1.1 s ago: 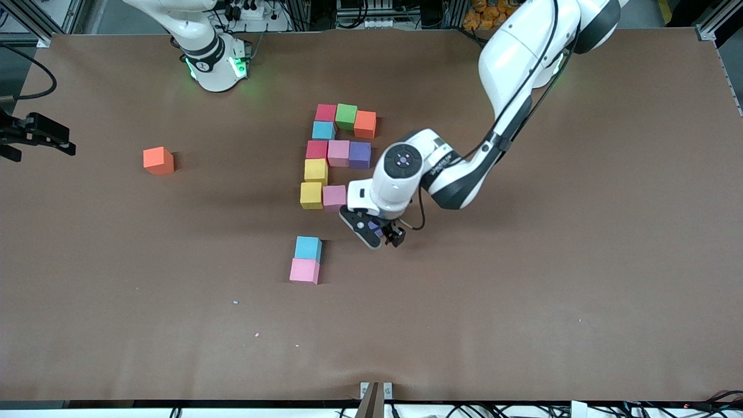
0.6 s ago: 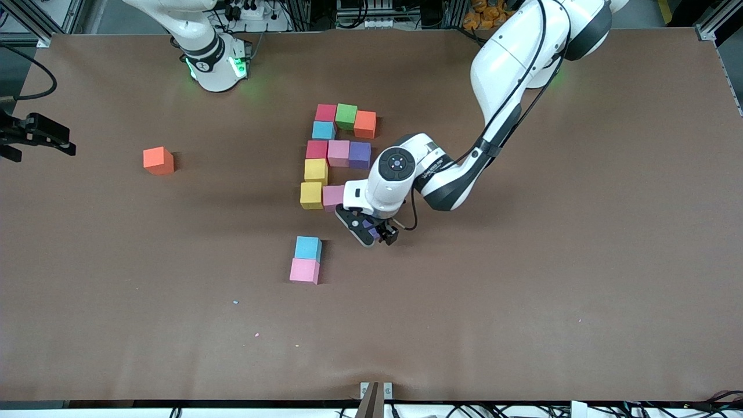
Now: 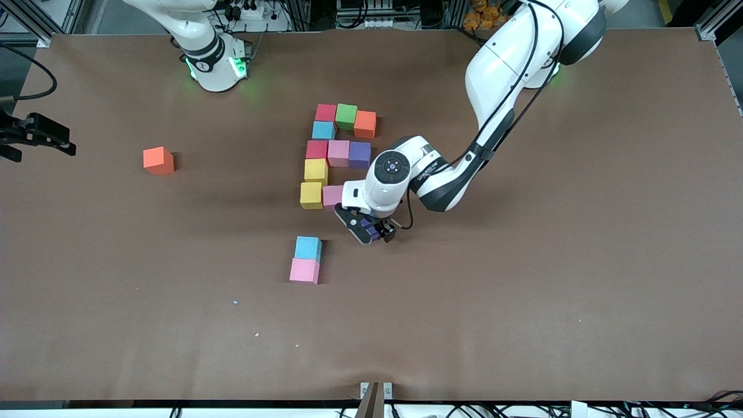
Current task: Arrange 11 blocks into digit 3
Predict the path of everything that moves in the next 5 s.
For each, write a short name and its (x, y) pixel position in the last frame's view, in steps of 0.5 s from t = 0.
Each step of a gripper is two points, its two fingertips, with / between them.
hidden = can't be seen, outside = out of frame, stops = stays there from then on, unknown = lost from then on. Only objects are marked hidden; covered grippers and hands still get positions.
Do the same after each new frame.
purple block: (370, 230) (370, 230) (366, 224) (360, 207) (357, 201) stops
robot's left gripper: (359, 214)/(379, 236) (364, 220)/(376, 235) (369, 219)/(376, 237) (363, 194)/(366, 211) (361, 189)/(363, 206) (356, 191)/(358, 208) (353, 193)/(354, 209) (354, 185)/(355, 213) (369, 142)/(376, 175) (418, 141)/(448, 166) (461, 139)/(506, 143)
robot's right gripper: (22, 157)/(73, 151) (22, 157)/(73, 151) (22, 157)/(73, 151) (23, 157)/(74, 152) (24, 158)/(75, 153) (24, 158)/(75, 153) (25, 159)/(76, 153) (26, 159)/(76, 153) (27, 159)/(77, 153) (48, 161)/(98, 152) (45, 158)/(97, 148)

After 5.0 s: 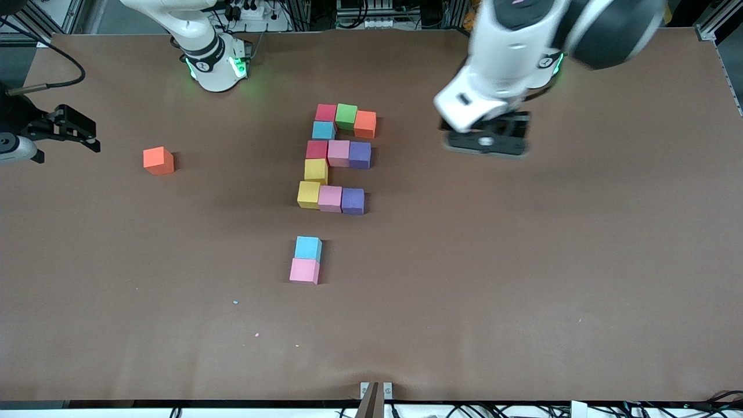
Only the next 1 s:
robot's left gripper: (457, 138)/(501, 143) (555, 135)/(607, 137) (599, 140)/(647, 146)

